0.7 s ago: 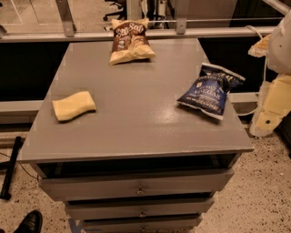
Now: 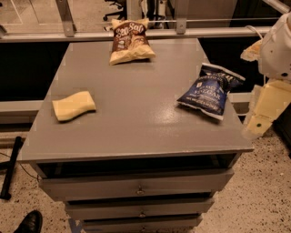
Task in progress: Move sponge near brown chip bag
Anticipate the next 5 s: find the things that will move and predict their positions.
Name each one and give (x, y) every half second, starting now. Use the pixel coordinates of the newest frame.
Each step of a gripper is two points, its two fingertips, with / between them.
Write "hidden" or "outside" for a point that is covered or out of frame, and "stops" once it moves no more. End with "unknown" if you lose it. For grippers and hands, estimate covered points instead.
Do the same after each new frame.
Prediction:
yellow sponge: (74, 106) (74, 106) (74, 106) (74, 106) (74, 106) (74, 106) (74, 106) (74, 106) (74, 104) (78, 100) (89, 91)
robot gripper: (247, 136)/(241, 56) (213, 139)/(211, 63) (178, 142)/(180, 69) (145, 142)/(151, 73) (115, 137)/(125, 74) (91, 133)/(105, 76) (83, 127)/(98, 78) (79, 116)/(91, 82) (81, 109)/(88, 89) (87, 104)/(92, 89) (97, 94)/(102, 80)

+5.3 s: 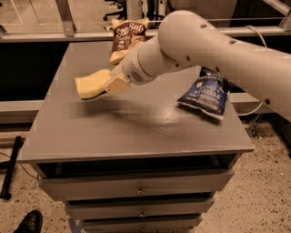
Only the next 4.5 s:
yellow sponge: (96, 84) (109, 78) (127, 68) (139, 62) (141, 61) (140, 57) (138, 59) (136, 61) stops
robot gripper: (104, 88)/(109, 74) (115, 82)/(121, 69) (133, 74)/(138, 62) (143, 68)/(147, 57) (145, 66)/(149, 55) (145, 62)/(148, 52) (140, 67)/(148, 48) (137, 74)/(153, 44) (141, 75)/(164, 40) (151, 73)/(183, 32)

